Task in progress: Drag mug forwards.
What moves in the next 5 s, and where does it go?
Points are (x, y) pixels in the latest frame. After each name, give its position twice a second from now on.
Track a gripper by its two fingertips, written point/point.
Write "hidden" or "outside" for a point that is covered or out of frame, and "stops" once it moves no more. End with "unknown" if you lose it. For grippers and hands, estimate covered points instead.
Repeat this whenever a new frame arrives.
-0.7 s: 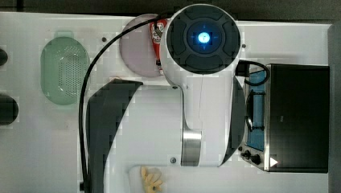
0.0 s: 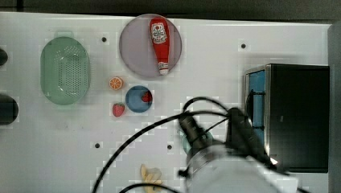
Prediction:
green mug: (198, 143) (198, 143) (198, 143) (198, 143) (198, 143) hidden hidden hidden (202, 90) (202, 71) (202, 61)
gripper: (212, 160)/(191, 124) (211, 135)/(199, 108) (209, 144)/(208, 121) (204, 140)/(205, 118) (200, 140)/(201, 128) (194, 122)/(195, 115) (199, 109)/(200, 102) (201, 94)/(202, 86) (205, 76)/(205, 68) (200, 59)/(201, 52) (200, 48)/(201, 40)

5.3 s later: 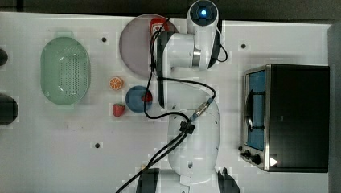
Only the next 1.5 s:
gripper: (198, 44)/(198, 35) (197, 48)/(198, 29) (206, 41)/(197, 15) (229, 46)/(212, 10)

